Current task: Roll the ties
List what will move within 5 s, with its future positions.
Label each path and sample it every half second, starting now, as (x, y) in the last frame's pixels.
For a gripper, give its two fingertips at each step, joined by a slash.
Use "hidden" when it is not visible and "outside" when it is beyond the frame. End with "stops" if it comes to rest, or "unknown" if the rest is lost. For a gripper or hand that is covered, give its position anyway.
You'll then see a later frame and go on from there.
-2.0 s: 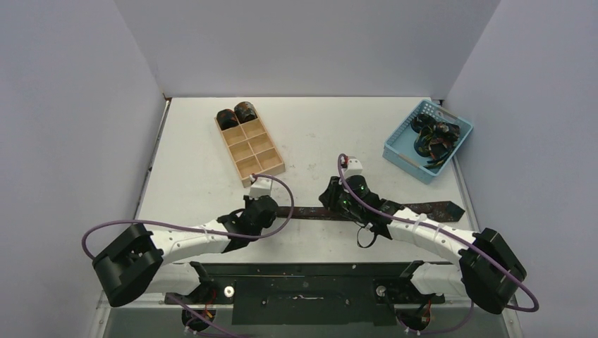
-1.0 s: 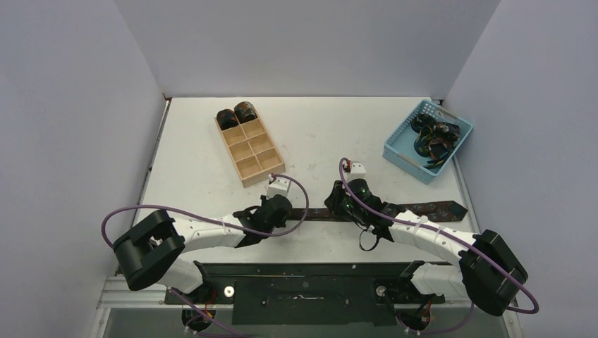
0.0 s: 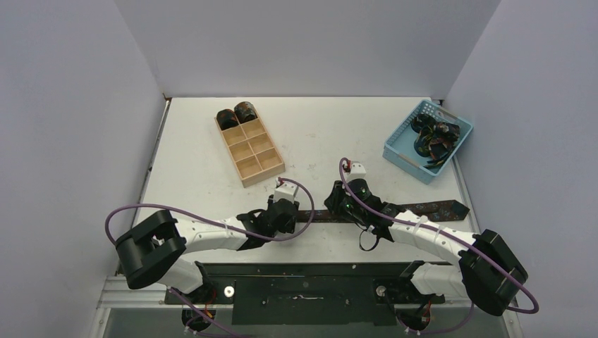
dark patterned tie: (377, 214) (373, 214) (369, 214) (369, 214) (370, 214) (370, 214) (370, 214) (370, 214) (369, 214) (361, 214) (357, 214)
robot's left gripper: (286, 216)/(294, 218) (286, 208)/(296, 210) (253, 202)/(262, 199) (247, 212)/(262, 202) (255, 218)/(270, 209) (270, 214)/(279, 207) (274, 214)/(274, 214) (274, 214)/(275, 213) (271, 215)/(272, 215) (264, 216)/(264, 216) (260, 221)/(260, 220)
robot's right gripper: (325, 202)/(327, 202) (320, 204)/(325, 204) (287, 207)/(289, 206) (278, 213)/(279, 213) (283, 215)/(284, 215) (284, 215)/(285, 215) (285, 215)/(285, 215) (285, 215)/(285, 215) (284, 214)/(288, 214) (275, 209)/(277, 209) (276, 217)/(277, 217)

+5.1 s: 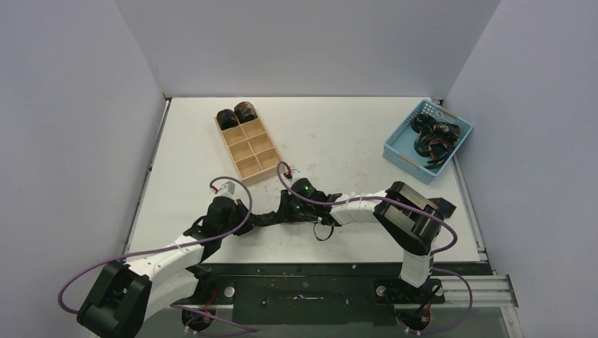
dark patterned tie: (356, 214) (350, 214) (347, 214) (346, 213) (345, 213) (345, 212) (345, 212) (349, 211) (354, 210) (364, 209) (367, 209)
robot's left gripper: (260, 221)/(260, 220) (254, 217)/(254, 217) (250, 220)/(250, 219) (250, 220)/(250, 219) (251, 218)/(252, 218) (260, 215)/(260, 215) (259, 213)/(260, 213) (256, 210)/(257, 210) (257, 207)/(258, 207) (272, 209)/(273, 209) (282, 211)/(289, 214)
robot's right gripper: (275, 217)/(276, 217) (268, 220)/(269, 220) (270, 221)/(270, 221) (265, 220)/(265, 220) (262, 222)/(263, 222) (255, 221)/(256, 221) (255, 220)/(256, 220) (263, 219)/(264, 219) (283, 221)/(284, 221) (322, 217)/(324, 217) (329, 218)/(331, 218)

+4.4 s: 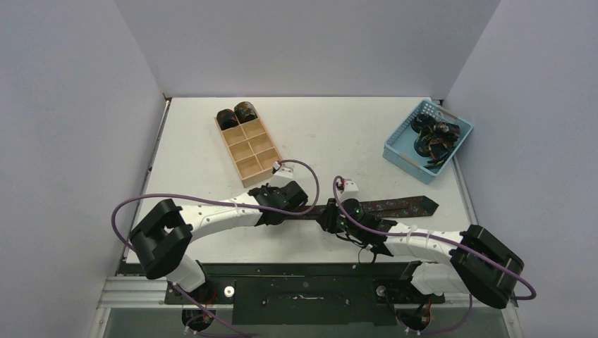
robot's left gripper: (269, 208)/(269, 208) (282, 211)/(286, 213) (279, 208)/(298, 215) (268, 202)/(292, 206) (235, 211)/(250, 203) (238, 212)/(252, 203) (242, 212)/(259, 201) (250, 218)/(257, 214) (265, 229)/(265, 229) (269, 228)/(269, 228) (275, 225)/(275, 225)
robot's right gripper: (317, 219)/(319, 219) (329, 216)/(331, 216) (330, 219)/(332, 219) (318, 209)/(324, 208) (279, 206)/(283, 205) (280, 209)/(283, 208) (282, 208)/(284, 208) (278, 190)/(284, 189) (275, 194)/(276, 193) (273, 197)/(274, 197) (272, 201)/(272, 201)

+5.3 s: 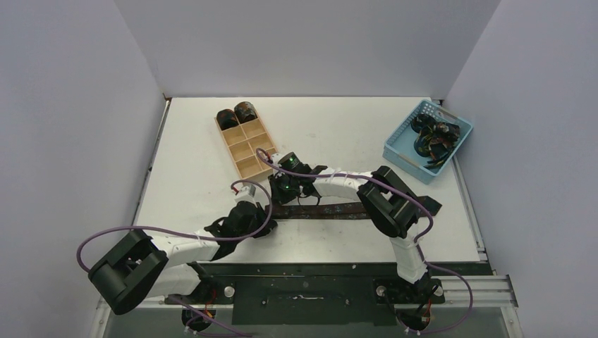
robot's left gripper: (276, 224)/(276, 224) (279, 222)/(279, 222) (274, 223)/(274, 223) (241, 208)/(259, 197) (253, 209)/(266, 201) (259, 213)/(271, 205) (265, 215)/(275, 208) (272, 212)/(281, 205) (277, 209)/(284, 204) (278, 208)/(282, 205) (278, 204)/(278, 204)
robot's right gripper: (271, 203)/(271, 203) (273, 203)/(273, 203) (287, 167)/(290, 167) (286, 202)/(293, 201) (285, 208)/(289, 207) (288, 208)/(291, 208) (292, 209)/(295, 209) stops

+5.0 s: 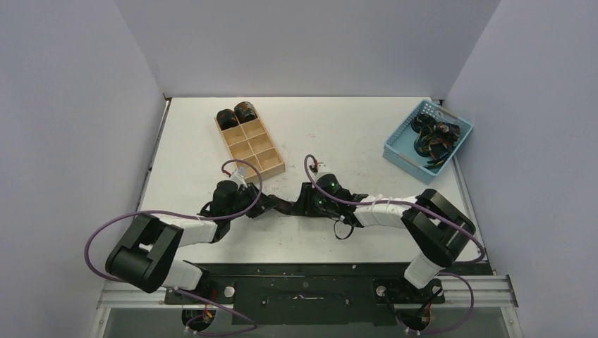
dark patterned tie: (350, 208) (341, 206) (336, 206) (334, 208) (334, 211) (336, 212) (338, 213) (343, 213) (348, 214) (351, 214) (343, 213)
robot's left gripper: (277, 204)/(278, 203) (265, 204)/(266, 204) (256, 207)/(258, 207) (254, 209)/(255, 209) (254, 211)/(255, 211) (251, 208)/(252, 208) (250, 203)/(252, 203) (260, 203)/(261, 203) (269, 207)/(278, 209) (274, 208)/(290, 211) (270, 202)/(289, 204)
robot's right gripper: (294, 207)/(299, 206) (341, 196)/(344, 197) (365, 189)/(368, 190) (366, 203)/(368, 204) (369, 214)/(372, 217) (357, 213)/(366, 217) (353, 213)/(363, 216) stops

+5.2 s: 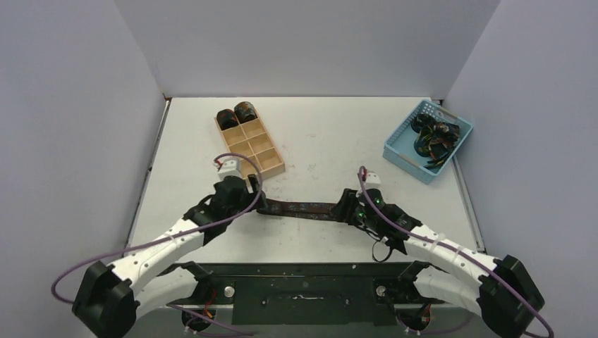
robot's left gripper: (246, 199)/(265, 195) (241, 203)/(257, 193) (244, 206)/(259, 196) (253, 212)/(267, 203) (262, 208)/(273, 200) (271, 203)/(275, 200) (273, 203)/(274, 202) (266, 201)/(268, 200) (263, 198)/(264, 198) stops
robot's right gripper: (332, 211)/(341, 211) (277, 202)/(285, 201) (278, 207)/(285, 206) (284, 207)/(291, 206) (286, 204)/(292, 204) (286, 204)/(293, 204) (294, 201)/(303, 200) (334, 207)/(342, 208) (339, 212)/(346, 213) (346, 198)/(354, 199) (352, 206)/(353, 206)

